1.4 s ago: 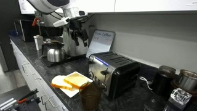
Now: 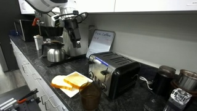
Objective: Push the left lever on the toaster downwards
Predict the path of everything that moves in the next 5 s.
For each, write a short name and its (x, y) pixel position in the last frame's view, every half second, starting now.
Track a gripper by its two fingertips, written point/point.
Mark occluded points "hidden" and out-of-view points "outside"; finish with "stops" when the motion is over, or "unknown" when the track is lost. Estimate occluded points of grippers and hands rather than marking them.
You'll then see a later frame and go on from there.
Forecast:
gripper: (79, 48)/(75, 48) (79, 47)/(76, 48) (79, 47)/(76, 48) (79, 47)/(76, 48) (83, 51)/(80, 51) (85, 54)/(82, 52) (85, 54)/(82, 52) (88, 56)/(84, 53) (87, 61)/(83, 58) (88, 61)/(87, 60) (90, 60)/(90, 60)

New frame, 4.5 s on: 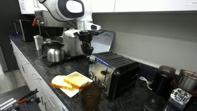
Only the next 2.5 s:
black toaster lever: (91, 63) (91, 63) (91, 64) (91, 65) (91, 67) (91, 68)
gripper: (88, 61)/(87, 60) (90, 60)/(90, 60) (91, 62)/(91, 62) (91, 63)/(91, 63) (91, 65)/(91, 65) (90, 70)/(90, 69)

